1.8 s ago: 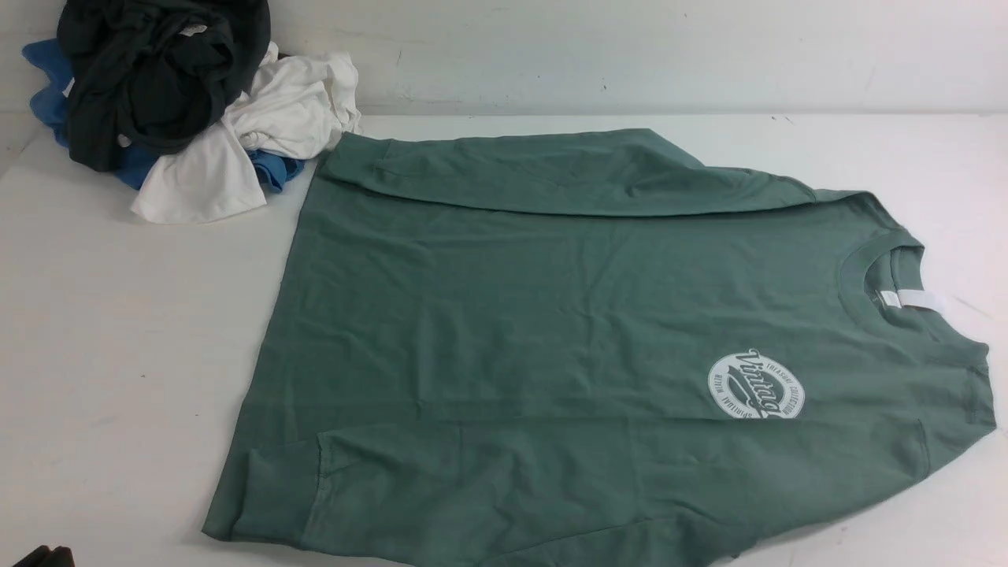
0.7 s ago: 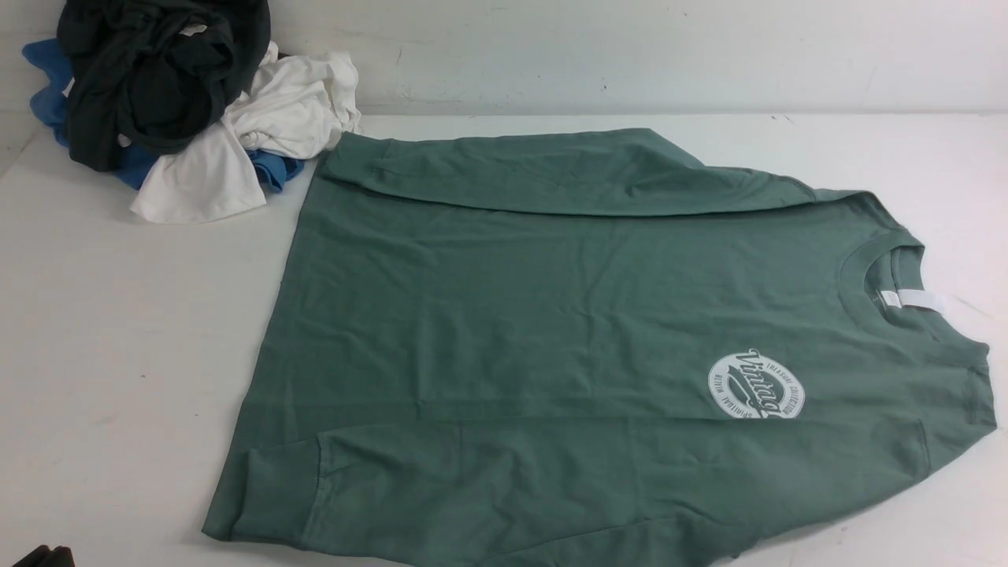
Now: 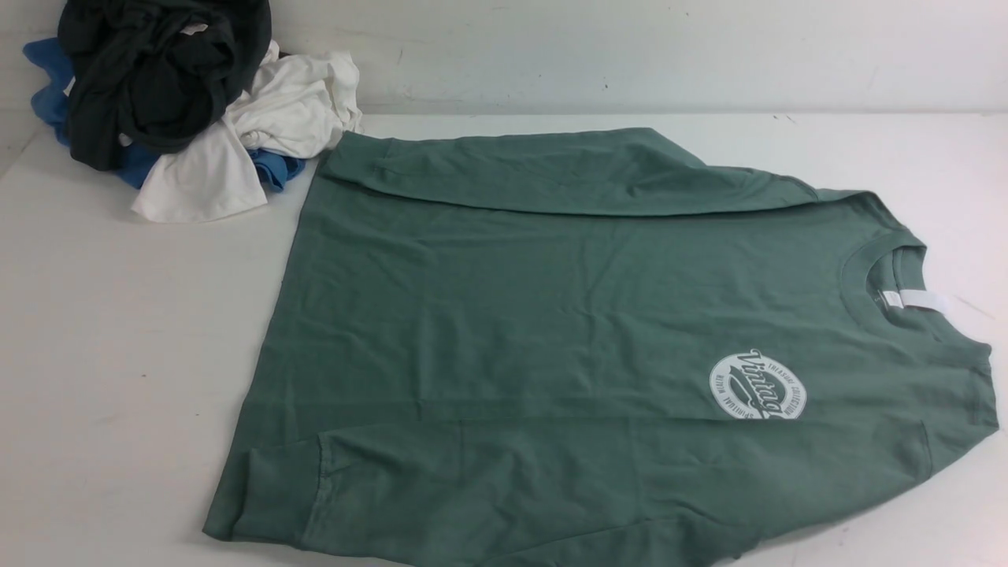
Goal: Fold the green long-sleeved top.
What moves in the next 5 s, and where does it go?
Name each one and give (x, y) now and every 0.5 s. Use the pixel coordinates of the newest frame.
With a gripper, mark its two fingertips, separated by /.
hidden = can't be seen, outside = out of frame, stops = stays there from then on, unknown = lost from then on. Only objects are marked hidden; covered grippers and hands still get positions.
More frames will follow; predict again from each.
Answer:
green long-sleeved top: (575, 350) (575, 350) (575, 350) (575, 350) (575, 348) (573, 340) (572, 335) (572, 335) (568, 337) (573, 363) (576, 381)
robot's left gripper: outside outside (217, 449)/(229, 450) (241, 475)/(279, 481) (262, 445)/(263, 445) (294, 195)/(295, 196) (337, 211)/(353, 217) (305, 173)/(337, 176) (322, 157)/(362, 152) (309, 155)/(350, 155) (324, 178)/(360, 181)
robot's right gripper: outside outside (859, 478)/(859, 478) (776, 489)/(776, 489) (775, 486)/(775, 486) (775, 483)/(775, 483) (775, 476)/(775, 476) (724, 457)/(724, 457) (686, 401)/(686, 401) (647, 496)/(647, 496) (663, 486)/(663, 486)

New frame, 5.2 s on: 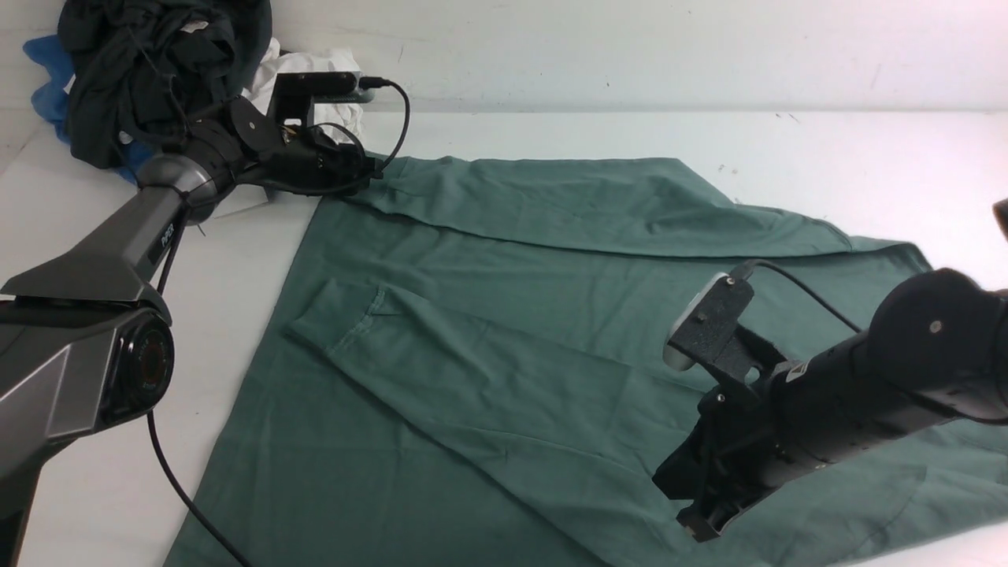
robot's left gripper: (351, 179)/(373, 179) (357, 140)/(359, 141) (339, 160)/(369, 163) (349, 172)/(367, 174) (358, 126)/(360, 126) (347, 144)/(373, 149) (355, 151)/(372, 153) (372, 156)/(374, 156) (359, 167)/(382, 171) (368, 131)/(368, 131) (353, 175)/(380, 180)

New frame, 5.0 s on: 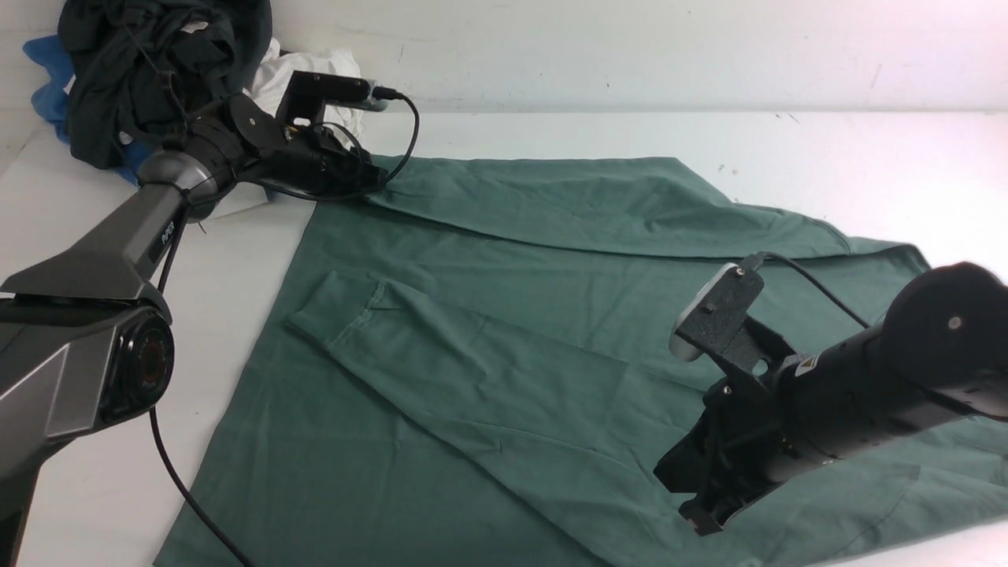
robot's left gripper: (353, 175)/(380, 180) (361, 140)/(361, 140) (362, 178)/(383, 178) (355, 179)/(381, 179) (363, 143)/(363, 143) (343, 177)/(370, 188) (360, 150)/(361, 150) (330, 131)/(331, 131) (294, 362)/(294, 362) (266, 367)/(293, 377) (251, 551)/outside
robot's right gripper: (665, 476)/(665, 476) (665, 480)/(665, 479) (665, 478)/(665, 478) (665, 478)/(665, 477) (665, 478)/(665, 477) (665, 475)/(665, 475) (665, 476)/(665, 476) (676, 474)/(676, 474) (719, 409)/(720, 408) (731, 446)/(731, 445) (731, 453)/(732, 452)

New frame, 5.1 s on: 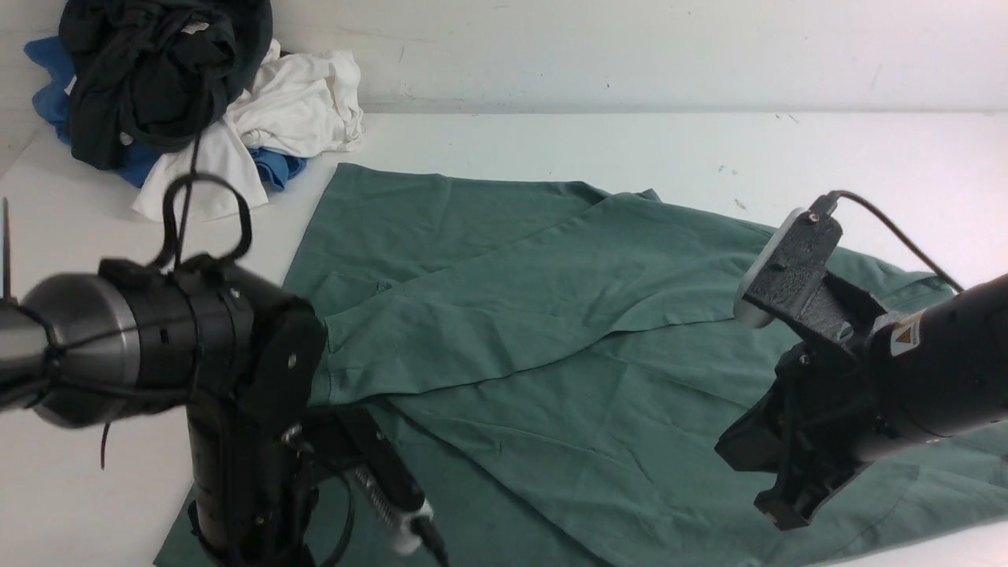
green long-sleeved top: (575, 391) (575, 391) (575, 391) (580, 390) (584, 372) (578, 323) (571, 309) stops
robot's left gripper: outside (210, 544)/outside (212, 546)/(218, 562) (189, 492)/(191, 493) (181, 470)/(182, 471) (199, 261)/(201, 261) (286, 204)/(288, 205) (272, 151)/(312, 164) (407, 275)/(409, 275) (452, 301)/(452, 301) (443, 233)/(443, 233)
robot's right gripper: (730, 452)/(730, 451) (725, 450)/(726, 450) (724, 460)/(724, 459) outside/(834, 548) outside/(844, 532) (892, 309)/(894, 306) (780, 229)/(786, 221) (788, 179)/(822, 161) (617, 292)/(618, 292) (639, 187)/(639, 187) (701, 209)/(701, 209)

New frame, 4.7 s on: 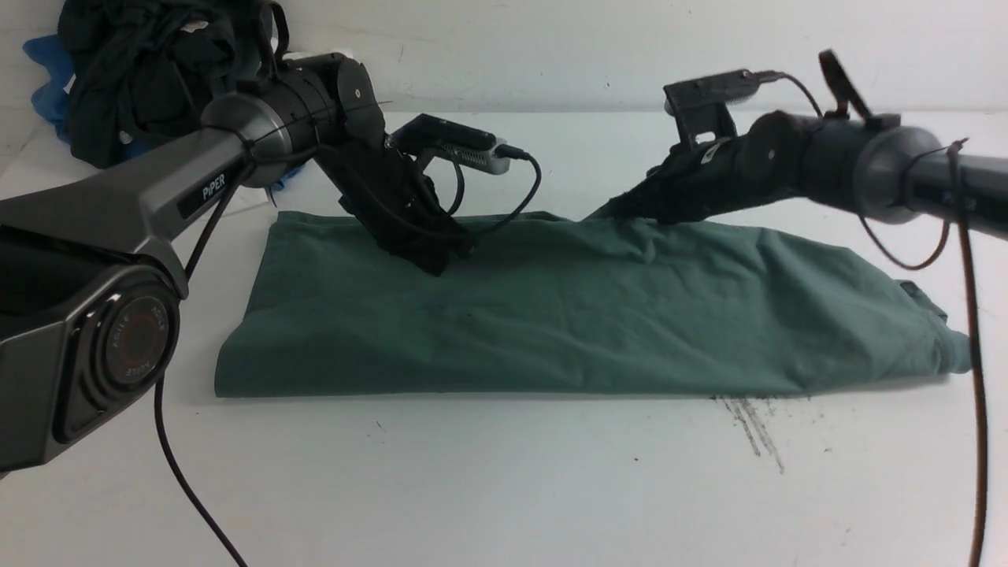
green long-sleeved top: (575, 307) (575, 306) (575, 306) (573, 306) (620, 304) (647, 301) (604, 308) (584, 313) stops
robot's left gripper: (443, 269)/(443, 269) (437, 246)/(437, 246) (306, 99)/(306, 99) (309, 152)/(309, 152) (105, 281)/(105, 281) (75, 406)/(75, 406) (92, 394)/(92, 394) (99, 396)/(99, 396) (41, 340)/(41, 340) outside outside
robot's right gripper: (645, 200)/(645, 200) (759, 246)/(759, 246) (923, 155)/(927, 154) (908, 338)/(968, 348) (941, 316)/(946, 316) (774, 130)/(779, 131) (450, 286)/(458, 285) (438, 241)/(468, 236) (406, 332)/(406, 332) outside (912, 336)/(912, 336)

